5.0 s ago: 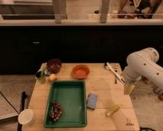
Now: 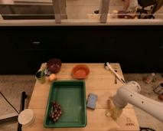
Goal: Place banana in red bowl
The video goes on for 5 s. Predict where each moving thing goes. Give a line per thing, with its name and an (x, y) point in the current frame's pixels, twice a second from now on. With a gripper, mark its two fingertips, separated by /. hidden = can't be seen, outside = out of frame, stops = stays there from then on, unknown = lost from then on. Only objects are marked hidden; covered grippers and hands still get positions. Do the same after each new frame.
yellow banana: (113, 110) (111, 107) (110, 104) (109, 100) (107, 97) (106, 94) (104, 90) (103, 87) (101, 83) (100, 80) (99, 77)
robot's right gripper: (117, 117)/(110, 99) (116, 117)/(110, 100) (114, 113)/(111, 103) (113, 109)/(113, 107) (113, 106)/(112, 104) (110, 99)/(110, 97) (107, 94)/(106, 92) (104, 89)/(103, 87) (103, 85)/(102, 83) (101, 81)/(100, 79) (99, 78)/(98, 76)

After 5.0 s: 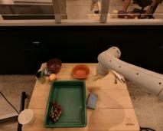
yellow banana: (99, 77) (98, 76) (97, 75) (96, 75) (95, 74) (94, 73) (93, 73) (92, 72) (91, 71) (90, 71) (89, 70)
robot's right gripper: (99, 78)/(98, 76) (98, 75)/(97, 73) (98, 72)/(97, 71) (95, 71)/(94, 69) (94, 70)/(93, 69) (92, 70)/(91, 69) (91, 70)/(89, 69) (90, 70)/(88, 69) stops

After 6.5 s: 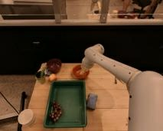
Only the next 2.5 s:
yellow banana: (84, 71) (83, 71) (82, 72) (81, 72) stops
robot's right gripper: (85, 71)/(83, 69) (83, 71)/(82, 70) (82, 72)/(80, 71) (84, 74)/(76, 69) (86, 76)/(74, 67) (87, 76)/(74, 67)

